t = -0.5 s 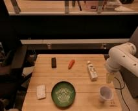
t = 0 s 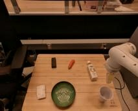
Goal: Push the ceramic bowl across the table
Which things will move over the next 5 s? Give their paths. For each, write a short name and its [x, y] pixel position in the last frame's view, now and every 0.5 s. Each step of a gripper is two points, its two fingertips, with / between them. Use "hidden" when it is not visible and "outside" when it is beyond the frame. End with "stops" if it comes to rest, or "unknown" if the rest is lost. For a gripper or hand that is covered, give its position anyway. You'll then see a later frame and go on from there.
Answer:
robot's right gripper: [107, 81]/[103, 65] [107, 81]/[103, 65] [107, 81]/[103, 65] [104, 83]/[100, 67] [101, 85]/[96, 69] [98, 87]/[93, 71] [96, 89]/[91, 73] [95, 91]/[90, 75] [93, 92]/[88, 76] [92, 93]/[87, 77] [92, 94]/[86, 78]

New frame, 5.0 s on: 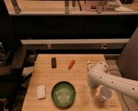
green ceramic bowl: [63, 94] [63, 94] [63, 94] [63, 94] [63, 94] [63, 94] [63, 94] [63, 94] [63, 94] [60, 95] [57, 96]
robot's right gripper: [92, 94]/[86, 78] [91, 94]/[86, 80] [89, 92]/[86, 84] [87, 90]/[87, 89] [86, 91]/[86, 90] [86, 91]/[85, 90] [84, 91]/[83, 90] [82, 91]/[81, 90] [77, 91]/[77, 90] [72, 91]/[72, 90] [69, 91]/[69, 90]

